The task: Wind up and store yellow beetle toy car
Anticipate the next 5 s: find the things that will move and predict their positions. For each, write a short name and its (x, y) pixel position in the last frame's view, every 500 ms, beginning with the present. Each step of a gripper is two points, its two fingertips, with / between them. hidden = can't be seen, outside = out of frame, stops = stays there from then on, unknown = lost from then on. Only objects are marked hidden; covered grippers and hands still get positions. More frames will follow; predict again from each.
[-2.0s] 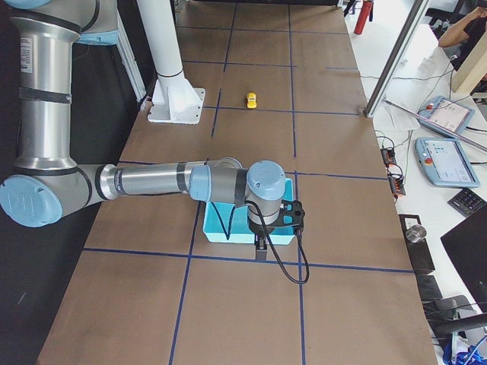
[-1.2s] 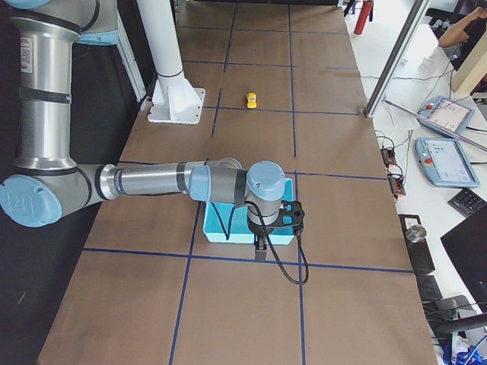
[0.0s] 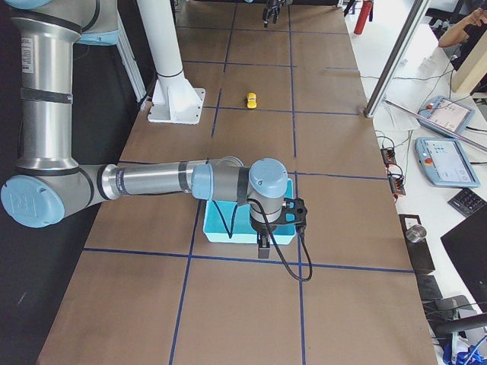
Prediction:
robot's left gripper: (271, 32)/(263, 35) (267, 54)/(255, 54) (255, 72)/(240, 71) (250, 87)/(234, 85) (253, 91)/(236, 88) (257, 91)/(240, 89) (259, 94)/(243, 94) (262, 101)/(246, 101) (258, 104)/(242, 104) (257, 105)/(242, 105) (255, 107)/(246, 107)

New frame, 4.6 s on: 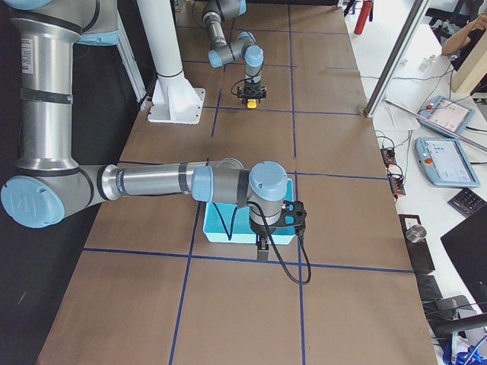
yellow beetle toy car: (251, 100) (253, 101) (255, 101) (256, 102) (258, 104) stops
robot's left gripper: (257, 105)/(242, 105) (255, 107)/(246, 107) (257, 106)/(248, 106) (260, 108)/(251, 108) (263, 116)/(254, 116) (265, 116)/(255, 116) (265, 115)/(256, 115) stops

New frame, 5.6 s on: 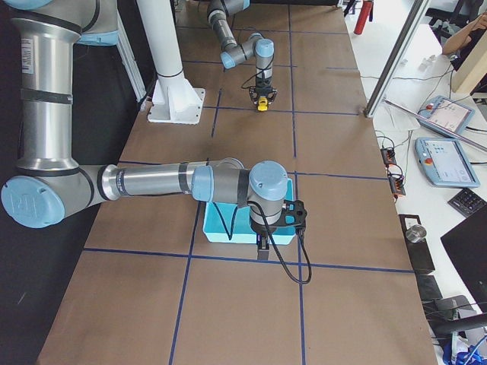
robot's right gripper: (262, 227)/(262, 254) (262, 226)/(262, 254) (262, 227)/(262, 254) (262, 227)/(262, 254) (262, 226)/(263, 254) (262, 226)/(263, 254) (262, 226)/(262, 254) (262, 227)/(262, 255) (262, 226)/(262, 254) (263, 223)/(264, 250) (263, 217)/(265, 244)

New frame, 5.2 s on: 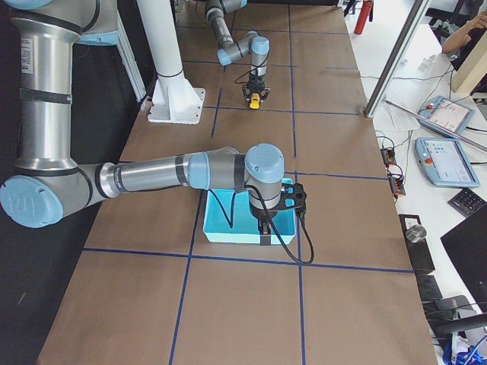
robot's left gripper: (258, 108)/(249, 107) (258, 106)/(249, 105) (259, 104)/(251, 103) (259, 103)/(250, 102) (260, 102)/(251, 101) (261, 101)/(250, 100) (263, 100)/(248, 99) (264, 99)/(248, 98) (265, 98)/(250, 97) (269, 95)/(254, 94) (281, 82)/(266, 82)

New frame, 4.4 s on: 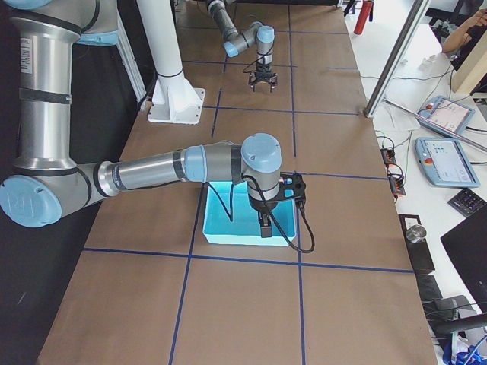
robot's left gripper: (268, 96)/(253, 95) (278, 85)/(263, 85) (287, 74)/(273, 75) (294, 59)/(280, 62) (299, 41)/(287, 45) (300, 28)/(289, 34) (295, 26)/(287, 32) (284, 25)/(281, 31) (269, 17)/(268, 23) (267, 3)/(269, 9) outside/(268, 2)
robot's right gripper: (264, 206)/(266, 233) (264, 206)/(266, 233) (264, 208)/(266, 235) (265, 209)/(268, 236) (267, 207)/(270, 234) (267, 196)/(272, 222) (264, 173)/(275, 193) (259, 162)/(278, 174) (252, 155)/(273, 161) (246, 156)/(267, 160) (243, 164)/(263, 166)

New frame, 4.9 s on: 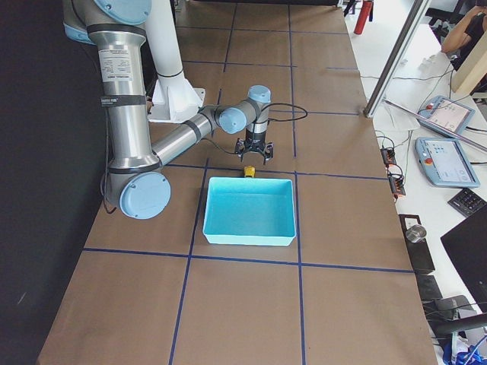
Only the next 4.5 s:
yellow beetle toy car: (249, 173) (249, 173) (249, 173) (249, 173) (249, 172) (248, 171) (245, 169) (246, 182) (249, 206) (249, 213)
robot's right gripper: (243, 162)/(263, 165) (242, 168)/(262, 170) (239, 171)/(259, 172) (238, 173)/(258, 175) (240, 174)/(256, 176) (244, 165)/(254, 165) (242, 158)/(252, 158) (238, 183)/(250, 183) (243, 205)/(254, 205) (244, 212)/(255, 212)

